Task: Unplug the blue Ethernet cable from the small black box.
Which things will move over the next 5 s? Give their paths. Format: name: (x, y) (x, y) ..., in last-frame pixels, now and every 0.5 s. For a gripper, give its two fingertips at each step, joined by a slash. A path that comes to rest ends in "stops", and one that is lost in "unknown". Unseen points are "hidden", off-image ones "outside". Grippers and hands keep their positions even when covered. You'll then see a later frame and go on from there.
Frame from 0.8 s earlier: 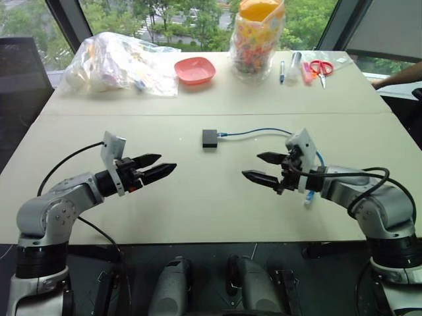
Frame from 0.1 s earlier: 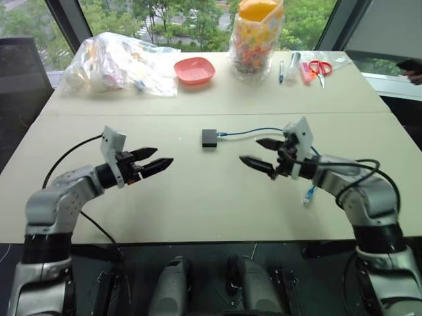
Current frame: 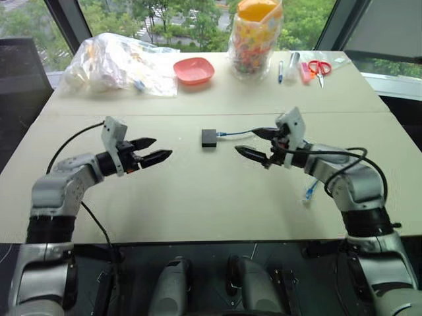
small black box: (209, 138) (203, 139) (197, 140) (197, 134) (200, 123) (202, 113) (198, 105) (192, 103) (199, 107) stops
blue Ethernet cable: (287, 151) (283, 152) (280, 153) (278, 148) (277, 141) (277, 134) (272, 125) (264, 118) (269, 121) (268, 120) (265, 118)
left gripper: (156, 140)/(173, 151) (151, 147)/(167, 161) (146, 155)/(161, 171) (161, 142)/(171, 155) (181, 127)/(185, 135) (201, 111)/(200, 115) (197, 105)/(195, 108) (191, 102)/(189, 106) (198, 106)/(195, 110) stops
right gripper: (251, 130)/(234, 147) (232, 134)/(222, 147) (214, 138)/(210, 146) (216, 131)/(214, 135) (219, 118)/(217, 122) (222, 105)/(220, 109) (222, 107)/(210, 109) (212, 101)/(208, 104) (206, 95)/(207, 100) (208, 93)/(209, 97) (211, 92)/(212, 95)

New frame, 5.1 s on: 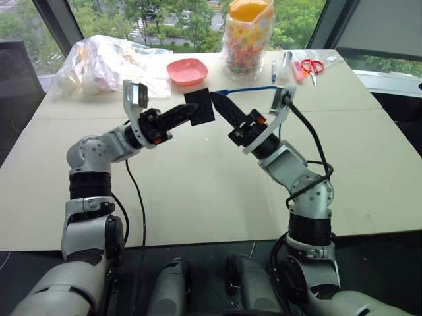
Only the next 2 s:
small black box: (199, 107) (191, 109) (202, 114) (216, 124) (214, 131)
blue Ethernet cable: (265, 118) (299, 126) (309, 140) (304, 145) (301, 145)
left gripper: (198, 105)/(196, 109) (190, 107)/(191, 112) (200, 112)/(203, 118) (216, 119)/(224, 127) (214, 120)/(233, 132)
right gripper: (211, 92)/(212, 95) (258, 93)/(256, 96) (270, 108)/(265, 111) (268, 124)/(252, 126) (272, 129)/(250, 130)

